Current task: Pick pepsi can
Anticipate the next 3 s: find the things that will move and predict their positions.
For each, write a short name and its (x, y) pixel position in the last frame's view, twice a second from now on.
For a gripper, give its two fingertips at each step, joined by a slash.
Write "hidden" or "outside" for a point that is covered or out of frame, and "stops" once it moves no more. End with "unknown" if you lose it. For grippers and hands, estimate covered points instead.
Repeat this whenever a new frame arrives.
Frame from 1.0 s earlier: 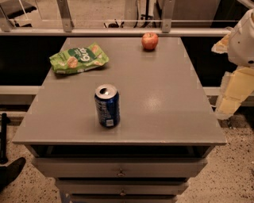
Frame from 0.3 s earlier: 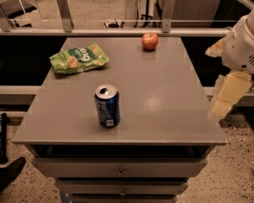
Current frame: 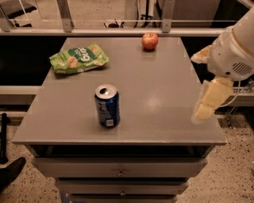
blue pepsi can: (107, 106) (107, 106) (107, 106) (107, 106) (107, 105) (111, 99) (123, 85)
robot gripper: (196, 121)/(192, 59) (162, 128)/(161, 70) (137, 133)/(139, 76) (118, 136)/(122, 81) (102, 125)/(110, 87) (98, 109)/(106, 87) (111, 94)/(118, 75)

